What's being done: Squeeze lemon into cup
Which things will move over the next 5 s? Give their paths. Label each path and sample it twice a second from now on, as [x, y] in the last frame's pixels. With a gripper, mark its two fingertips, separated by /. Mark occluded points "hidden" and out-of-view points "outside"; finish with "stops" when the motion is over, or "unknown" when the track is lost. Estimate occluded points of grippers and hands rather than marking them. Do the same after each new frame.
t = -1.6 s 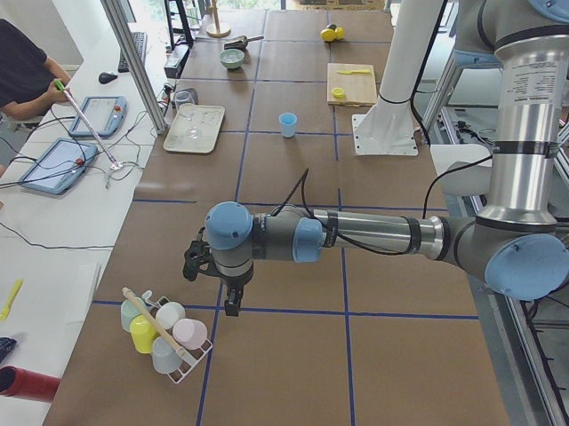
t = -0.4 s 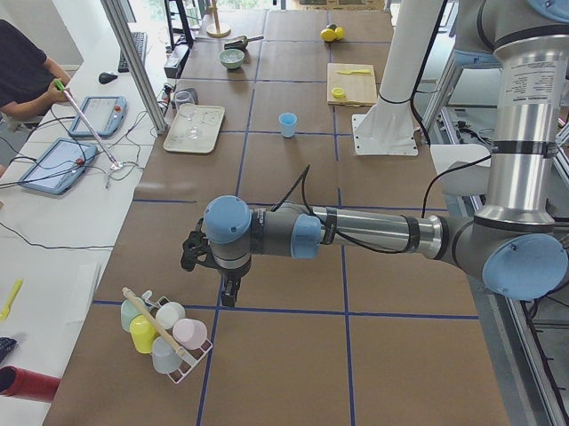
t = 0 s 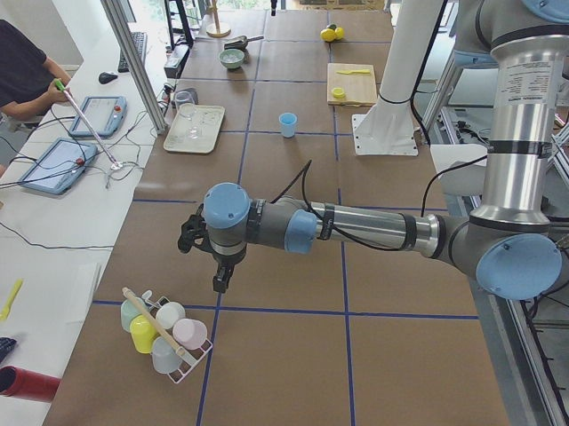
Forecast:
robot's left gripper: [225, 286]/[237, 255] [223, 269]/[236, 241] [224, 266]/[237, 239] [224, 252]/[236, 226] [231, 225]/[241, 201] [234, 218]/[244, 195] [233, 217]/[244, 194] [233, 215]/[243, 193] stops
robot's right gripper: [273, 16]/[273, 11] [280, 35]/[282, 28] [300, 57]/[302, 50] [319, 77]/[321, 69] [328, 87]/[329, 77] [335, 95]/[335, 85] [337, 98]/[336, 88] [337, 98]/[336, 88] [336, 97]/[336, 90] [336, 95]/[336, 90] [334, 89]/[334, 85]

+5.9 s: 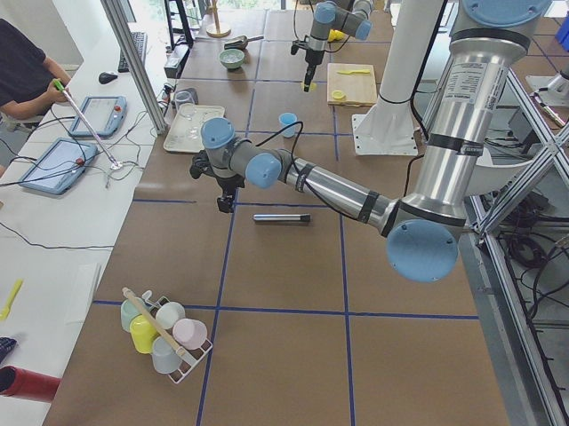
yellow lemon slice: [309, 86] [297, 96] [285, 106] [284, 109] hidden hidden hidden hidden hidden hidden hidden
robot's left gripper: [231, 211]/[241, 189] [231, 211]/[242, 189] [231, 211]/[242, 189] [231, 211]/[242, 189] [231, 211]/[242, 189] [231, 211]/[242, 189] [233, 210]/[242, 188] [247, 209]/[252, 188] [261, 218]/[263, 198] [270, 223]/[271, 204] [273, 226]/[274, 207]
robot's right gripper: [306, 92]/[307, 89] [292, 106]/[293, 102] [282, 113]/[284, 108] [281, 114]/[284, 109] [280, 116]/[284, 107] [281, 116]/[286, 106] [278, 112]/[282, 101] [268, 92]/[271, 81] [256, 65]/[257, 55] [253, 47]/[253, 38] [252, 45]/[252, 35]

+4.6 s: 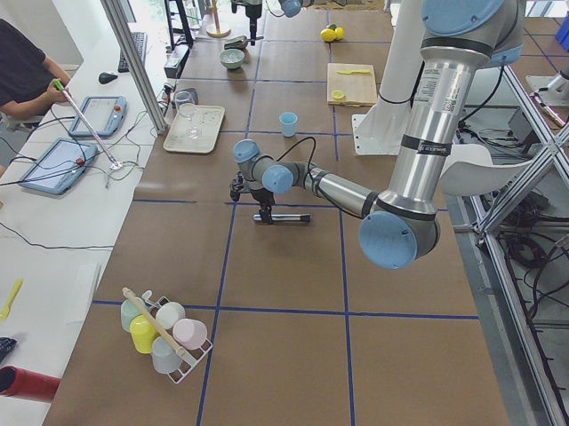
metal muddler with black tip: [282, 217] [282, 217] [282, 217] [282, 216] [272, 201] [259, 184] [250, 161] [242, 137] [242, 116] [250, 99] [258, 82]
robot's left gripper: [271, 224]/[273, 205] [273, 227]/[274, 209] [273, 229]/[274, 214] [273, 223]/[274, 217] [271, 212]/[272, 206] [252, 189]/[254, 184] [236, 163]/[238, 158] [231, 138]/[234, 133] [228, 112]/[232, 107] [224, 86]/[228, 81] [246, 76]/[249, 71]
robot's right gripper: [253, 46]/[253, 37] [252, 44]/[252, 35] [252, 44]/[252, 35] [252, 44]/[252, 35] [252, 44]/[252, 34] [254, 37]/[254, 28] [264, 22]/[263, 14] [274, 9]/[273, 3] [275, 8]/[274, 1] stops

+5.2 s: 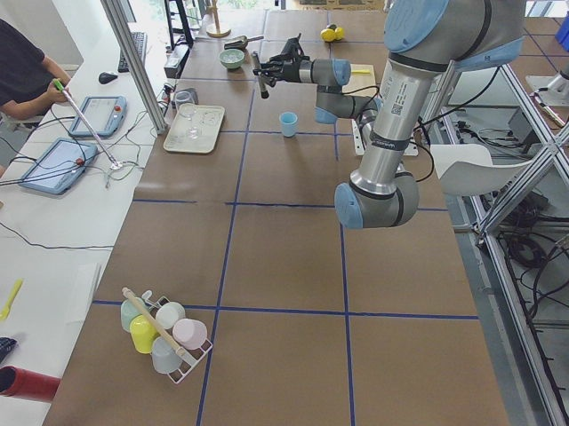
metal muddler with black tip: [260, 75] [268, 81] [276, 86] [280, 91] [281, 95] [283, 100] [284, 105] [285, 101] [286, 93] [284, 85] [274, 81]
robot's left gripper: [254, 73]/[257, 67] [271, 79]/[273, 74] [273, 82]/[276, 78] [273, 89]/[275, 86] [275, 93]/[278, 89] [279, 97]/[281, 93] [279, 102]/[282, 98] [279, 103]/[282, 99] [280, 95]/[283, 91] [282, 75]/[285, 72] [268, 69]/[273, 67]

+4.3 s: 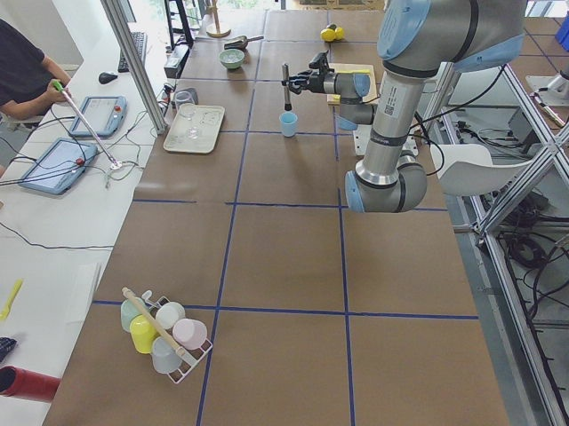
metal muddler with black tip: [287, 87] [277, 82] [273, 83] [284, 97] [286, 118] [282, 143] [277, 169] [276, 193] [277, 218] [277, 234] [277, 238]
robot's left gripper: [282, 83]/[285, 79] [275, 66]/[278, 64] [267, 77]/[271, 75] [279, 93]/[285, 90] [283, 103]/[288, 100] [278, 136]/[283, 132] [269, 166]/[273, 161] [262, 211]/[264, 206] [267, 235]/[268, 229] [268, 241]/[269, 236] [267, 244]/[268, 239]

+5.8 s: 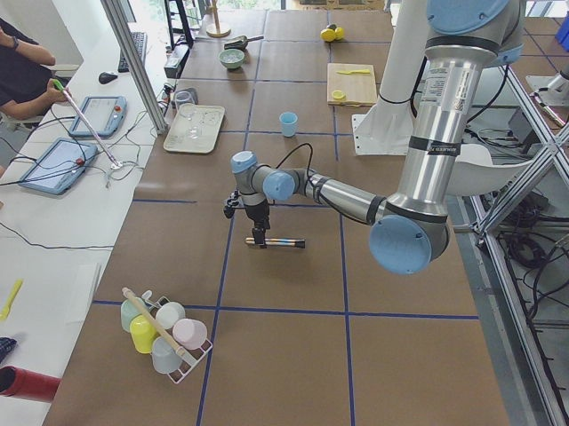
robot's left gripper: [264, 248]/[268, 231] [245, 228]/[251, 210] [216, 245]/[229, 223] [222, 303]/[235, 275] [236, 317]/[246, 286] [237, 318]/[247, 287] [237, 318]/[247, 287] [237, 316]/[247, 285] stops

